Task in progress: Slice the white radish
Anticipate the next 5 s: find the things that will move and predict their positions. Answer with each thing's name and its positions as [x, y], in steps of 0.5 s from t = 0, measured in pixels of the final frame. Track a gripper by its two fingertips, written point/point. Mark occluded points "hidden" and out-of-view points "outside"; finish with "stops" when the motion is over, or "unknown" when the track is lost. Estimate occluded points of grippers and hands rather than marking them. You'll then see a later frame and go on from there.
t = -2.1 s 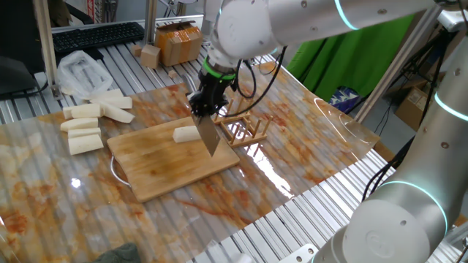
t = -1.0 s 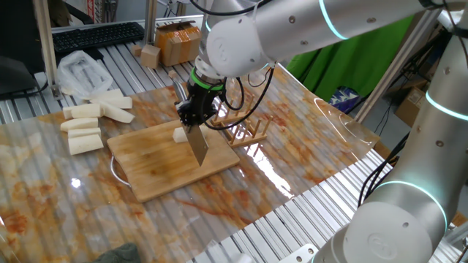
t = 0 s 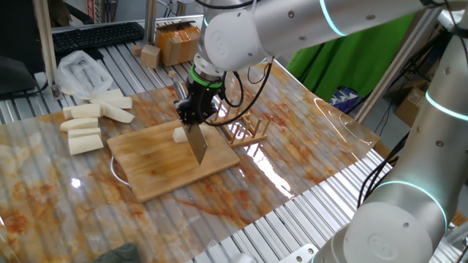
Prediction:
steel cleaver: [192, 134] [190, 137] [187, 140] [184, 142] [180, 148] [178, 149] [179, 148] [184, 141] [189, 137] stops
gripper: [187, 130]/[187, 130] [187, 131]/[187, 131] [186, 131]/[186, 131] [176, 140]/[176, 140] [172, 144]/[172, 144] [171, 145]/[171, 145] [170, 143]/[171, 143] [176, 136]/[176, 136] [184, 132]/[185, 132] stops

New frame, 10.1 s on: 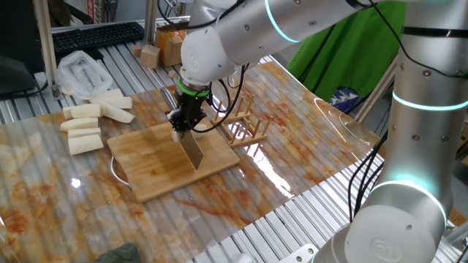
steel cleaver: [187, 140] [187, 140] [188, 141] [188, 142] [188, 143] [188, 143] [187, 143] [187, 140] [189, 137] [191, 134] [193, 133]

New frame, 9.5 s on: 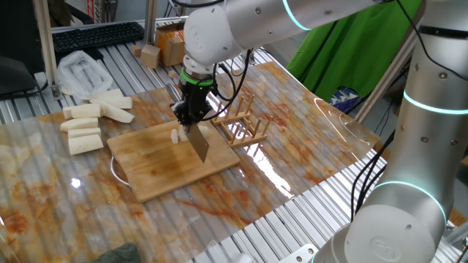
steel cleaver: [193, 133] [196, 132] [196, 133] [196, 134] [195, 134] [195, 134] [195, 134] [195, 135] [192, 139] [190, 142] [187, 141]

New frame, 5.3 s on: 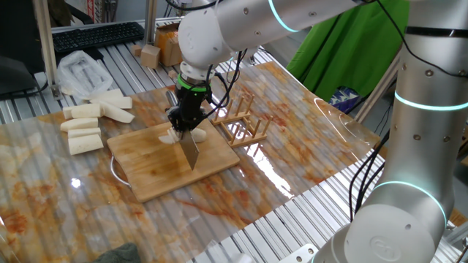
steel cleaver: [186, 140] [186, 140] [189, 141] [186, 144] [186, 142] [190, 135] [194, 132] [194, 133] [194, 134] [193, 138] [192, 140]
gripper: [180, 138]/[180, 138] [183, 137]/[183, 137] [182, 141]/[182, 141] [180, 141]/[180, 141] [181, 138]/[181, 138] [186, 132]/[186, 132] [189, 131]/[189, 131] [189, 132]/[189, 132] [187, 135]/[187, 135] stops

